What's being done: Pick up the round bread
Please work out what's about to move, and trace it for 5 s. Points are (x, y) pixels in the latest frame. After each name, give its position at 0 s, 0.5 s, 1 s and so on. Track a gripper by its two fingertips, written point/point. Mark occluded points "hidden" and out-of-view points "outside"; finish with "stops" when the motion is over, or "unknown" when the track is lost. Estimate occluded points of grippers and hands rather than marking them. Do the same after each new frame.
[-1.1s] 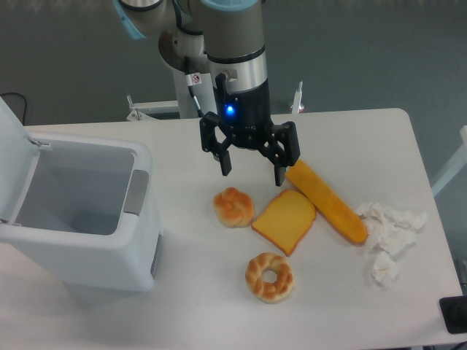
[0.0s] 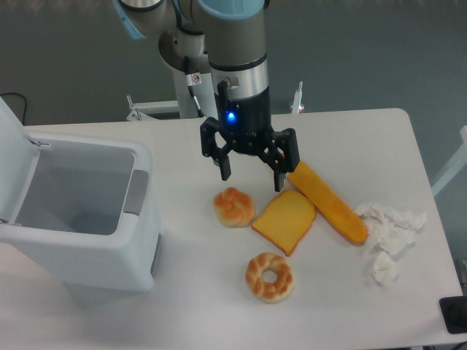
gripper: (277, 188)/(228, 178) (276, 192)/(228, 182) (289, 207)/(240, 196) (296, 206)/(250, 197) (284, 198)/(241, 187) (273, 200)/(234, 187) (276, 204)/(237, 193) (272, 211)/(235, 200) (265, 218)/(230, 206) (262, 221)/(227, 208) (257, 218)/(223, 204)

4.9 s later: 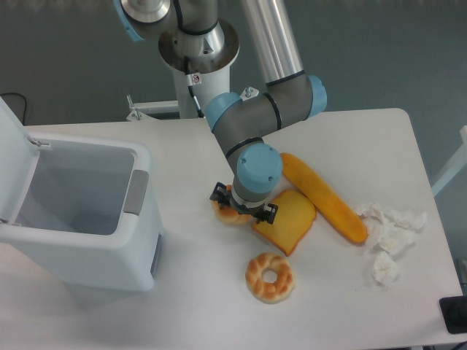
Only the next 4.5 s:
round knotted bread roll: (232, 205) (231, 203) (233, 206) (234, 207) (235, 208) (236, 209) (240, 207) (244, 201) (264, 176) (277, 159)
gripper: (258, 219)/(224, 205) (255, 218)/(222, 204) (250, 217)/(228, 208) (249, 216)/(229, 208) (251, 215)/(233, 206) (250, 214)/(236, 208) (254, 210)/(246, 207) (254, 209)/(247, 204) (268, 184)/(260, 178) (289, 160)/(282, 154)

